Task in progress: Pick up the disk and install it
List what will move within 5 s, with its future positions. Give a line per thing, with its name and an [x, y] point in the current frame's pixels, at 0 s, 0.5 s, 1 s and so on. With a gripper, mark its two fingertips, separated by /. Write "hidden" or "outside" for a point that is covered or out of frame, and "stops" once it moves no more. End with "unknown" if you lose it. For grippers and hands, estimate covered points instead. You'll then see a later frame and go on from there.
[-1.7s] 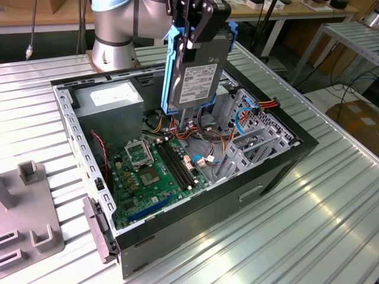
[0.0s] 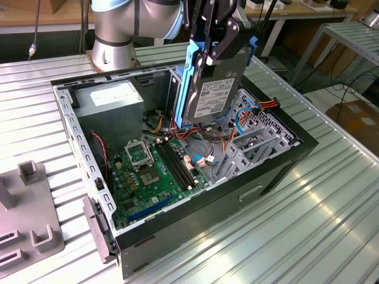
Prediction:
hard disk in blue caddy: [214, 82] [221, 86] [228, 89] [235, 93] [244, 94] [260, 91] [265, 93] [268, 95] [269, 96] [271, 97] [272, 99]
gripper: [199, 66]/[208, 76] [204, 71]/[213, 81] [211, 76]/[220, 87] [219, 79]/[229, 90] [230, 79]/[240, 90] [248, 76]/[258, 86] [254, 76]/[264, 86] [256, 79]/[267, 89] [261, 80]/[272, 90] [264, 81]/[274, 91] [264, 82]/[275, 93]

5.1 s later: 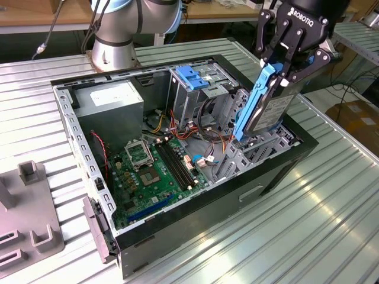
hard disk in blue caddy: [272, 99] [272, 101] [272, 103] [272, 104] [272, 106] [271, 107] [271, 108] [271, 109] [271, 109] [271, 110] [270, 112]
gripper: [264, 83]/[275, 93] [266, 86]/[277, 96] [265, 89]/[276, 99] [264, 90]/[275, 101] [265, 91]/[275, 101] [264, 92]/[275, 102] [264, 93]/[275, 103] [263, 94]/[274, 104] [263, 95]/[273, 105] [263, 97]/[273, 107] [262, 98]/[273, 108]

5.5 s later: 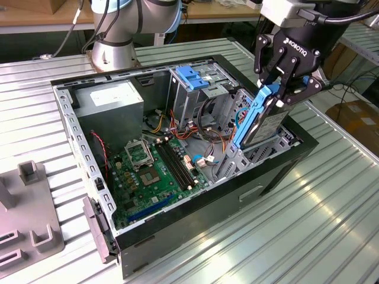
hard disk in blue caddy: [269, 114] [268, 118] [267, 121] [267, 122] [263, 127] [256, 139] [248, 150] stops
gripper: [262, 101]/[272, 111] [261, 106]/[271, 116] [261, 109]/[271, 119] [261, 110]/[270, 120] [260, 110]/[270, 120] [261, 110]/[270, 120] [259, 109]/[272, 122] [260, 110]/[270, 121] [265, 115]/[265, 116] [264, 120]/[264, 120] [266, 123]/[266, 123]

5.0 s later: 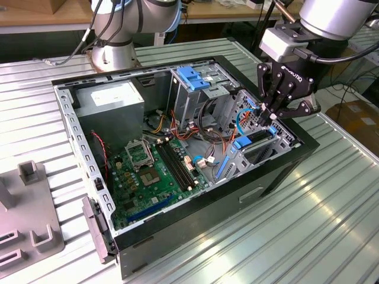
gripper: [266, 123]/[266, 123] [266, 123]/[266, 123] [267, 123]/[267, 123] [271, 121]/[271, 121] [277, 118]/[277, 118] [282, 116]/[282, 117] [290, 113]/[290, 113] [290, 113]/[290, 113] [291, 111]/[291, 111] [284, 101]/[284, 101] [279, 96]/[279, 96]

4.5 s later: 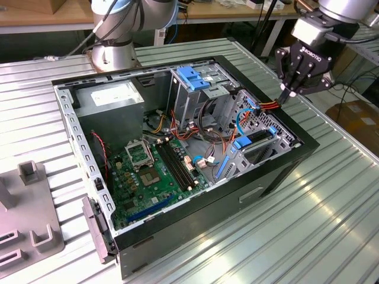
gripper: [284, 101]/[284, 101] [279, 96]/[279, 96] [279, 97]/[279, 97] [279, 97]/[279, 97] [279, 97]/[279, 97] [279, 97]/[279, 97] [280, 98]/[280, 98] [280, 98]/[280, 98] [281, 98]/[281, 98] [277, 97]/[284, 98] [274, 98]/[287, 98]

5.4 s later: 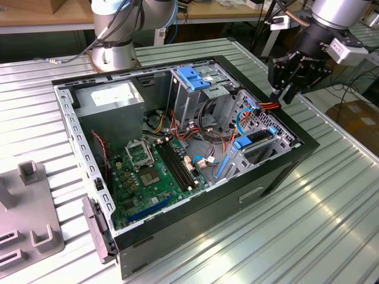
gripper: [275, 99]/[287, 99] [274, 100]/[286, 100] [274, 101]/[286, 101] [279, 101]/[281, 101] [281, 98]/[283, 98] [281, 98]/[283, 98] [279, 99]/[281, 99] [278, 99]/[280, 100] stops

